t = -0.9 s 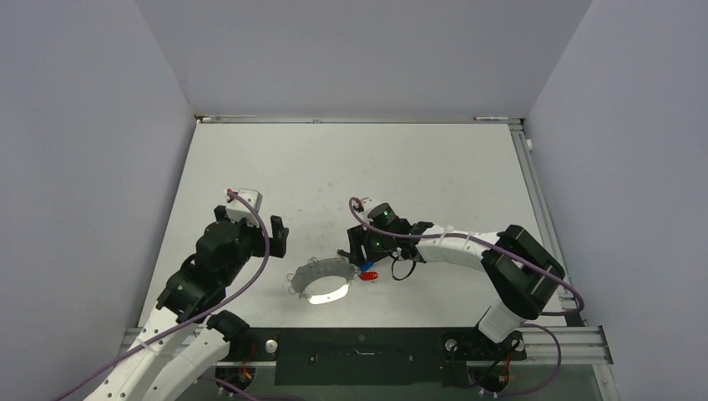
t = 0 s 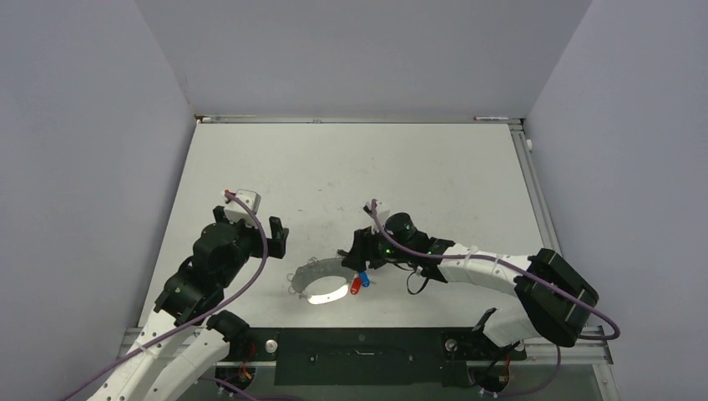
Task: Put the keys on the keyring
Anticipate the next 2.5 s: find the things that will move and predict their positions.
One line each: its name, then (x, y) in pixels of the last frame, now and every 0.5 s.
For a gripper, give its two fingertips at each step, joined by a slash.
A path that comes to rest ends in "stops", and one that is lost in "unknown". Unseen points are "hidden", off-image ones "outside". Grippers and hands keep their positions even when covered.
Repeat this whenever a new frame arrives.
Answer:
robot's right gripper: (343, 264)/(356, 257) (343, 266)/(355, 261) (344, 268)/(355, 263) (342, 267)/(353, 261) (340, 277)/(351, 270) (340, 284)/(351, 275)

